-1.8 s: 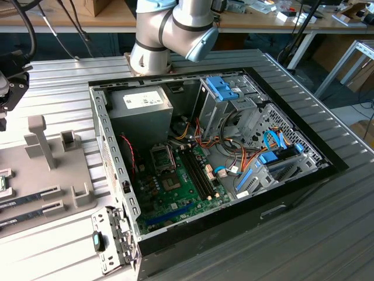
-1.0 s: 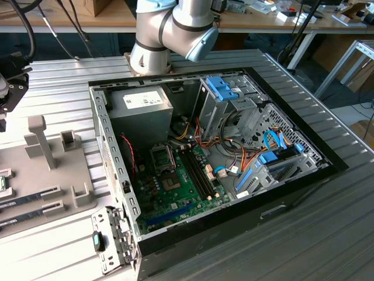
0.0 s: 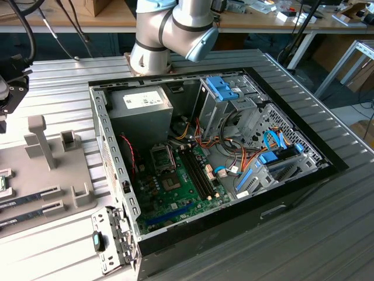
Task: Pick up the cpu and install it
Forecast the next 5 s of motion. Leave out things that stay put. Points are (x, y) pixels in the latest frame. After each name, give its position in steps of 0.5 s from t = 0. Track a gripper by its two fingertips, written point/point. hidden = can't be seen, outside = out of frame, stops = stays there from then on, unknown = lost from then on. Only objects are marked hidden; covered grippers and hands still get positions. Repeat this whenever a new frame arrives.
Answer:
gripper: outside outside outside outside outside (2, 140)/(2, 140) (3, 142)/(3, 142) (4, 145)/(4, 145) (5, 146)/(5, 147) (6, 148)/(6, 148) (7, 152)/(7, 152)

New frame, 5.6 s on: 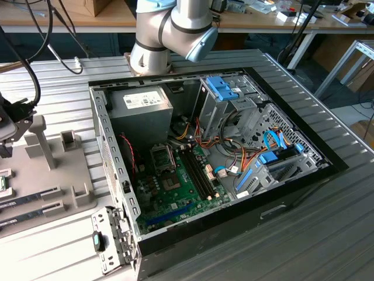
gripper: (4, 154)/(4, 154) (3, 155)/(3, 155) (3, 156)/(3, 156) (3, 157)/(3, 157) (4, 158)/(4, 158) (7, 162)/(6, 162) (7, 163)/(7, 163) (8, 164)/(8, 164) (9, 165)/(9, 165) stops

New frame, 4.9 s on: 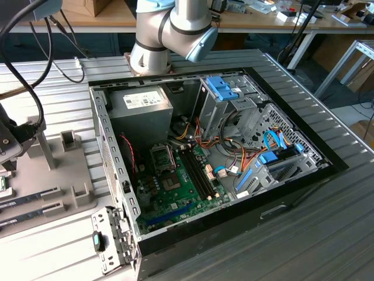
gripper: (10, 167)/(10, 167) (10, 168)/(10, 168) (11, 168)/(11, 168) (12, 170)/(12, 170) (12, 170)/(12, 170) (13, 171)/(13, 171) (13, 172)/(13, 172) (14, 173)/(14, 173) stops

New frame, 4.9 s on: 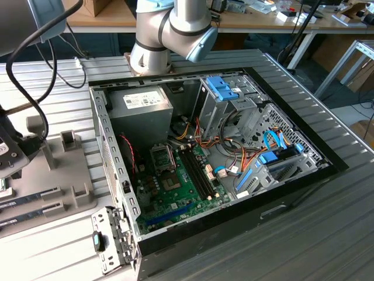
gripper: (15, 175)/(15, 175) (16, 176)/(16, 176) (16, 176)/(16, 176) (17, 177)/(17, 177) (17, 178)/(17, 178) (18, 179)/(18, 179) (18, 179)/(18, 179) stops

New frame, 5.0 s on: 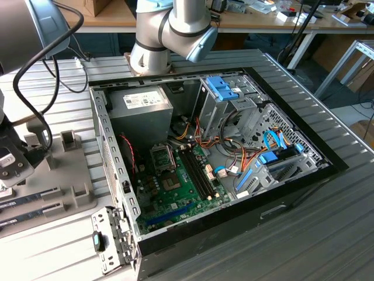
gripper: (19, 181)/(19, 181) (20, 182)/(20, 182) (20, 182)/(20, 182) (20, 182)/(20, 182) (18, 178)/(18, 179) (13, 179)/(13, 179) (3, 181)/(3, 181) stops

